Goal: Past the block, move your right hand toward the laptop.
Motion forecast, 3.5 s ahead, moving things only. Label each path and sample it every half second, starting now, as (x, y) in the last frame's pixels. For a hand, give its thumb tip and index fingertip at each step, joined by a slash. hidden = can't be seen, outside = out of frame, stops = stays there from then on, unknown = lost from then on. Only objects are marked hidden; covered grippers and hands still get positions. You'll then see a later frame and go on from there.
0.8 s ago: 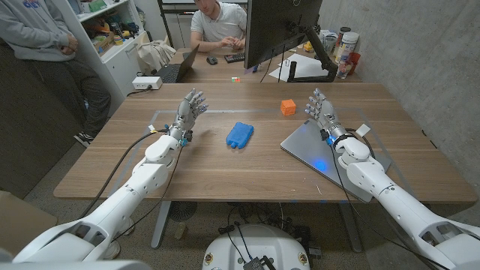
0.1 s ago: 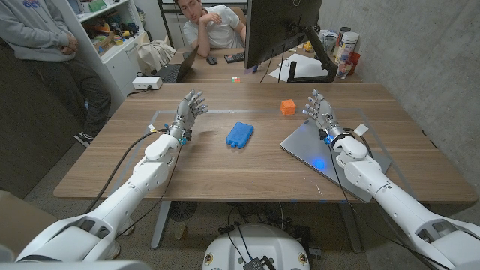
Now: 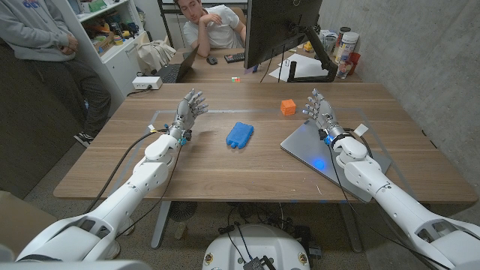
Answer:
right robot hand: (315, 89)/(313, 92) (319, 90)/(320, 89) (321, 90)/(326, 87) (319, 92)/(331, 86) (317, 96)/(335, 87) (318, 105)/(337, 95) (314, 122)/(334, 113) (312, 134)/(332, 126)

